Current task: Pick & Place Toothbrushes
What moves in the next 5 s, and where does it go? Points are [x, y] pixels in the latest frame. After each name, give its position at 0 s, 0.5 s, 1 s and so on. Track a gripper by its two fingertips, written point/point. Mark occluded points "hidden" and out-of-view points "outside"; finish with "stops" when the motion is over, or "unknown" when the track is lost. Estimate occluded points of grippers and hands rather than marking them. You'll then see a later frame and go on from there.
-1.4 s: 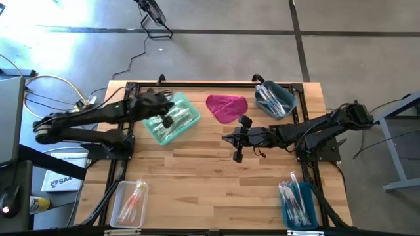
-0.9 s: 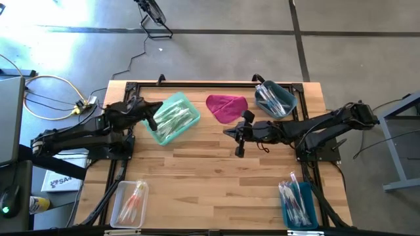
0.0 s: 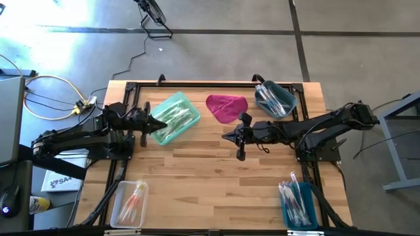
robot's left gripper: [168, 125]/[168, 125] [169, 130]/[169, 131] [168, 136]/[168, 137] [165, 137]/[165, 138] [163, 134]/[163, 134] [160, 133]/[160, 133] stops
robot's right gripper: [222, 136]/[222, 136] [222, 135]/[222, 135] [230, 133]/[230, 133] [243, 132]/[243, 132] [261, 128]/[261, 128] [268, 127]/[268, 127] [273, 126]/[273, 126] [278, 126]/[278, 126] [274, 128]/[274, 128] [266, 133]/[266, 133] [264, 135]/[264, 134]

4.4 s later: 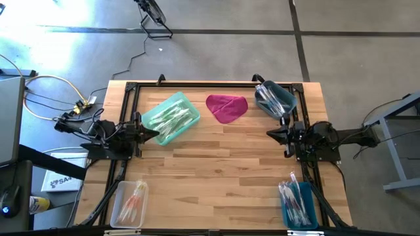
robot's left gripper: [160, 133]/[160, 133] [160, 132]/[160, 133] [160, 142]/[160, 143] [161, 155]/[161, 156] [161, 158]/[161, 158] [161, 158]/[161, 158] [161, 158]/[161, 158] [165, 147]/[165, 147] stops

